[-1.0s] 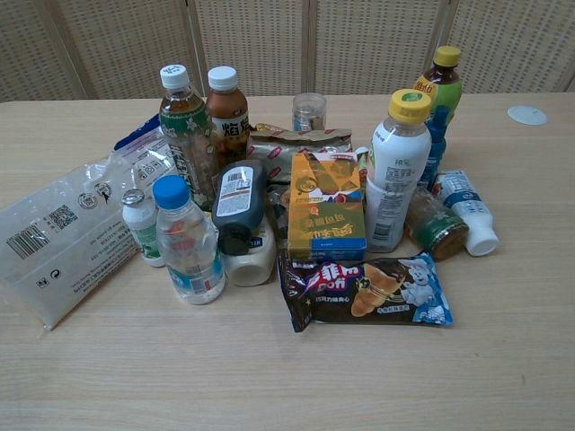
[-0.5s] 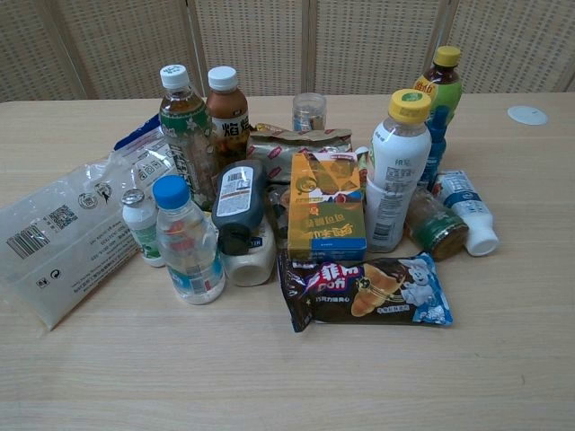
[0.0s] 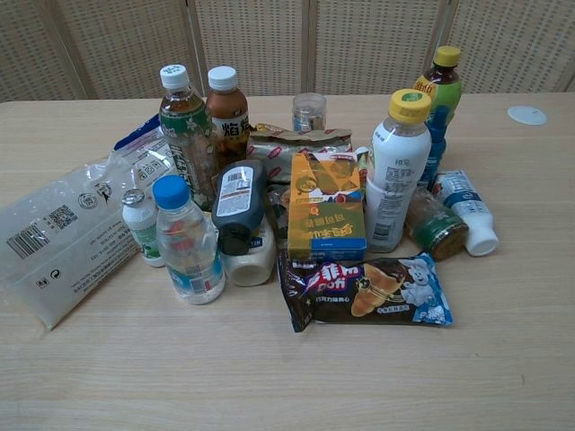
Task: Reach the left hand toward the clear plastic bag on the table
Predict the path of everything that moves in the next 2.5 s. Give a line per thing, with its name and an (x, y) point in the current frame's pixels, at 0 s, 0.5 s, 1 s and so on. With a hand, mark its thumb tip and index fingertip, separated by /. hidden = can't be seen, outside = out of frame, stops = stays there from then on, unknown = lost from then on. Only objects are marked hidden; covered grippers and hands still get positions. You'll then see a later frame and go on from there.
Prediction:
clear plastic bag with blue edge: (89, 223) (89, 223) (89, 223) (90, 225) (89, 213) (84, 189)
left robot hand: outside (0, 166)/(49, 147) (26, 181)/(112, 169) (53, 198)/(134, 189) (56, 194)/(95, 193) (43, 174)/(49, 185)

